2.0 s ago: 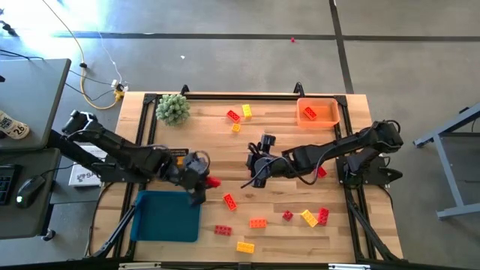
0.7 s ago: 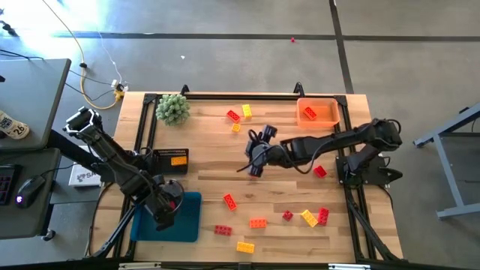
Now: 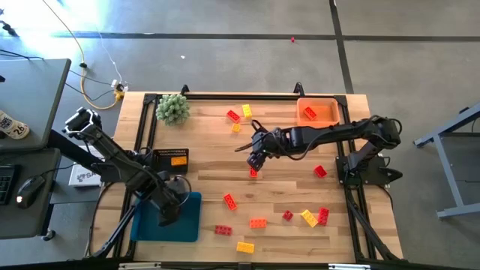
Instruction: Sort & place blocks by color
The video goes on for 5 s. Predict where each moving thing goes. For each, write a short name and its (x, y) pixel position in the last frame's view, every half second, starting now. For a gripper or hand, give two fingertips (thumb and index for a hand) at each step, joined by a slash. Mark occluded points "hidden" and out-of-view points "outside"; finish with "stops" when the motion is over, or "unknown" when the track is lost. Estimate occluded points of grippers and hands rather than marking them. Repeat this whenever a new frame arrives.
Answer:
orange brick: (253, 170) (253, 170) (253, 170) (253, 172) (257, 172) hidden hidden hidden hidden (314, 101) (314, 108)
hand on the right: outside outside outside outside outside outside outside outside outside (405, 29)/(409, 35) (439, 40)/(445, 46)
robot's left gripper: (173, 201)/(174, 209) (183, 189)/(183, 197) (194, 175)/(195, 183) (198, 171)/(198, 180) (198, 171)/(198, 179) (201, 170)/(202, 178) (200, 171)/(202, 178) (212, 156)/(214, 164) (222, 123)/(226, 131) (227, 129)/(230, 136) (233, 150)/(235, 158)
robot's right gripper: (251, 154)/(259, 145) (252, 154)/(262, 149) (249, 162)/(258, 157) (249, 167)/(258, 162) (252, 168)/(257, 165) (253, 161)/(256, 158) (262, 135)/(265, 131) (284, 102)/(289, 99) (303, 89)/(308, 87) (310, 99)/(314, 97) (311, 108)/(315, 105)

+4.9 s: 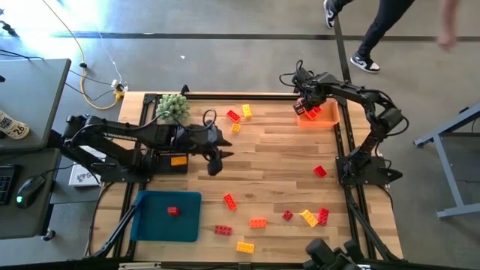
orange brick: (314, 107) (315, 110) (313, 110) (305, 115) (302, 116) hidden hidden hidden hidden hidden hidden
tiny red brick: hidden hidden (435, 151) (412, 159) (414, 157) (414, 157) (414, 157) hidden hidden hidden hidden
hand on the left: outside outside outside (372, 5)/(367, 8) (377, 32)/(371, 36) (387, 76)/(383, 81) (398, 120)/(395, 125) (390, 115)/(385, 121) (392, 70)/(386, 74) (411, 35)/(403, 38) outside
hand on the right: (439, 45)/(446, 52) (435, 21)/(439, 25) outside outside outside outside outside outside outside (454, 89)/(464, 95) (422, 60)/(427, 66)
robot's left gripper: (232, 146)/(234, 154) (236, 162)/(237, 170) (242, 170)/(242, 178) (242, 180)/(240, 189) (243, 184)/(240, 197) (242, 203)/(239, 217) (249, 224)/(245, 237) (251, 228)/(248, 242) (249, 238)/(245, 250) (245, 245)/(241, 256) (246, 238)/(242, 249)
robot's right gripper: (311, 107)/(315, 104) (312, 109)/(317, 106) (309, 109)/(314, 106) (308, 110)/(317, 105) (307, 109)/(317, 104) (302, 112)/(313, 108) (299, 115)/(309, 110) (299, 115)/(310, 111) (301, 113)/(312, 109) (302, 116)/(312, 111) (298, 121)/(308, 116)

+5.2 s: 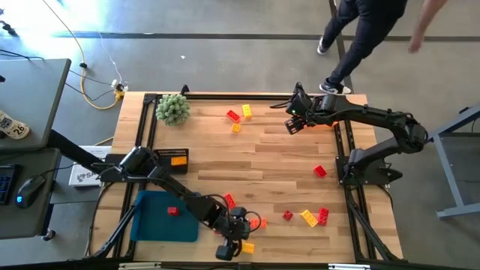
long yellow brick: (245, 247) (245, 247) (245, 247) (245, 247) (248, 245) (247, 238) (244, 208) (221, 174) (201, 151) hidden hidden
robot's left gripper: (245, 237)/(241, 249) (244, 241)/(241, 253) (245, 241)/(241, 253) (246, 242)/(243, 253) (247, 240)/(245, 245) (246, 234)/(245, 240) (241, 205)/(240, 212) (217, 170)/(217, 176) (194, 150)/(197, 155) (171, 155)/(175, 160) (166, 156)/(169, 161)
robot's right gripper: (297, 121)/(308, 116) (297, 121)/(307, 116) (296, 120)/(306, 115) (296, 120)/(306, 115) (296, 120)/(306, 115) (295, 121)/(305, 116) (295, 122)/(305, 116) (294, 123)/(304, 117) (288, 119)/(297, 112) (293, 124)/(302, 117) (285, 138)/(294, 132)

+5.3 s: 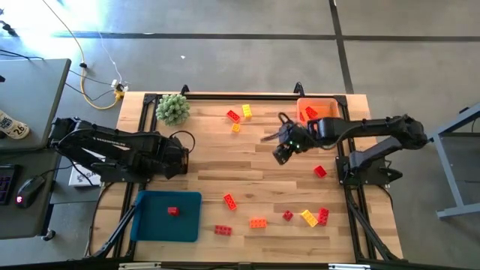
light orange brick: (258, 223) (258, 223) (258, 223) (258, 223) (258, 223) (258, 223) (258, 223) (257, 221) (256, 193) hidden hidden
robot's left gripper: (167, 154)/(170, 159) (170, 153)/(174, 161) (170, 154)/(175, 162) (171, 154)/(176, 162) (172, 154)/(177, 162) (172, 154)/(177, 162) (172, 154)/(177, 162) (172, 154)/(177, 162) (175, 154)/(181, 162) (184, 153)/(188, 161) (188, 153)/(192, 161)
robot's right gripper: (278, 151)/(286, 144) (275, 172)/(281, 162) (267, 195)/(269, 182) (265, 213)/(264, 200) (262, 223)/(261, 210) (263, 228)/(261, 216) (261, 229)/(260, 216) (260, 223)/(259, 217) (259, 197)/(260, 191) (265, 158)/(269, 153) (288, 127)/(292, 124)

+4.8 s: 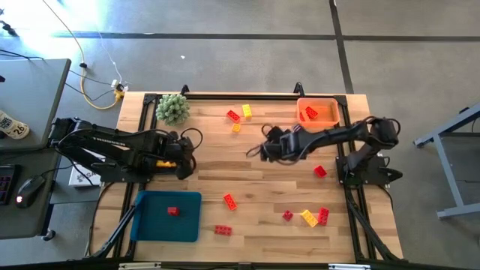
light orange brick: hidden hidden (304, 111) (309, 112) (315, 114) (319, 116) stops
robot's left gripper: (187, 153)/(190, 162) (189, 153)/(192, 161) (191, 152)/(194, 161) (214, 147)/(216, 156) (223, 130)/(226, 139) (231, 127)/(233, 136) (235, 120)/(238, 128) (237, 120)/(243, 125) (235, 124)/(241, 128) (233, 124)/(240, 128) (231, 125)/(237, 129)
robot's right gripper: (278, 137)/(282, 134) (300, 116)/(305, 113) (314, 112)/(320, 110) (320, 110)/(326, 108) (319, 110)/(327, 106) (319, 110)/(327, 105) (317, 111)/(325, 107) (317, 111)/(325, 107) stops

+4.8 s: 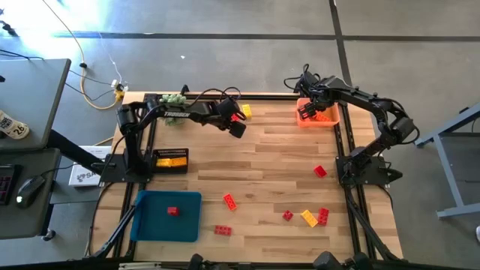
robot's left gripper: (230, 126)/(237, 129) (233, 125)/(239, 129) (227, 113)/(233, 119) (206, 106)/(213, 112) (189, 111)/(196, 117) stops
robot's right gripper: (313, 111)/(322, 107) (307, 112)/(315, 108) (287, 110)/(295, 105) (264, 106)/(272, 101) (244, 95)/(250, 88) (236, 99)/(241, 92) (233, 115)/(238, 109) (230, 120)/(235, 113) (233, 124)/(237, 117) (234, 130)/(238, 123) (235, 131)/(239, 124)

